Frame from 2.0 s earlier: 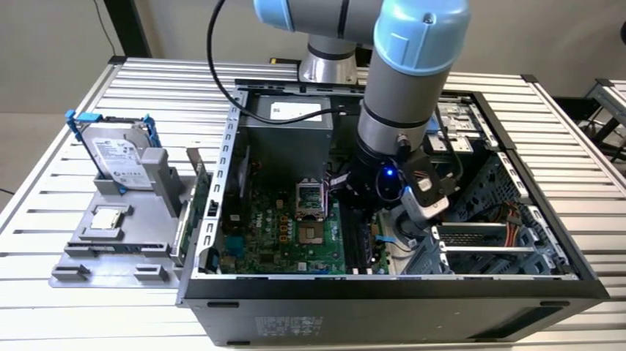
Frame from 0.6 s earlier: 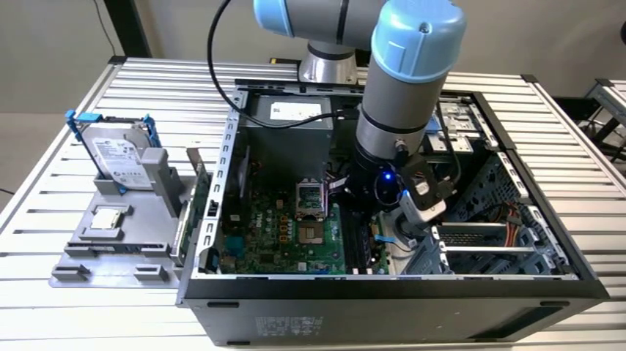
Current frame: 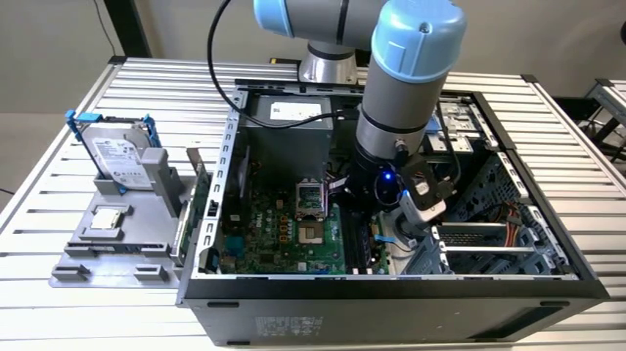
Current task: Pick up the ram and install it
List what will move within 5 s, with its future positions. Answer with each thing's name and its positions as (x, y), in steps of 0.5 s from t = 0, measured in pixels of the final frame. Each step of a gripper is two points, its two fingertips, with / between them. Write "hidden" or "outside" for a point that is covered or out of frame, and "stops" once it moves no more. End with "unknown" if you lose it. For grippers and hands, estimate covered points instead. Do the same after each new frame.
gripper: (363, 221)/(363, 221) (391, 216)/(338, 217) (395, 208)/(340, 209) (396, 204)/(341, 205) (367, 210)/(367, 210) stops

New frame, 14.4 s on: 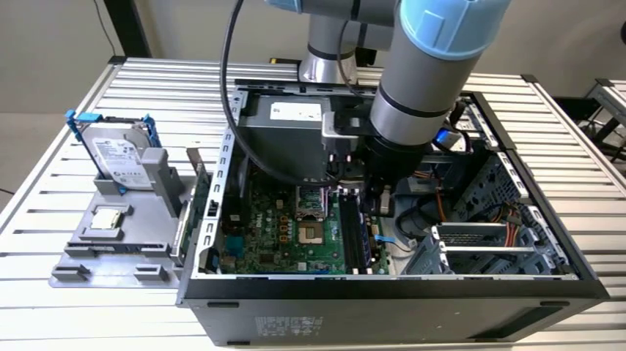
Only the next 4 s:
gripper: (366, 209)/(366, 209) (367, 212)/(367, 212) (367, 213)/(367, 213) (367, 217)/(367, 217) (366, 220)/(366, 220) (365, 223)/(365, 223) (367, 218)/(367, 218) (369, 210)/(369, 210) (373, 201)/(373, 201)

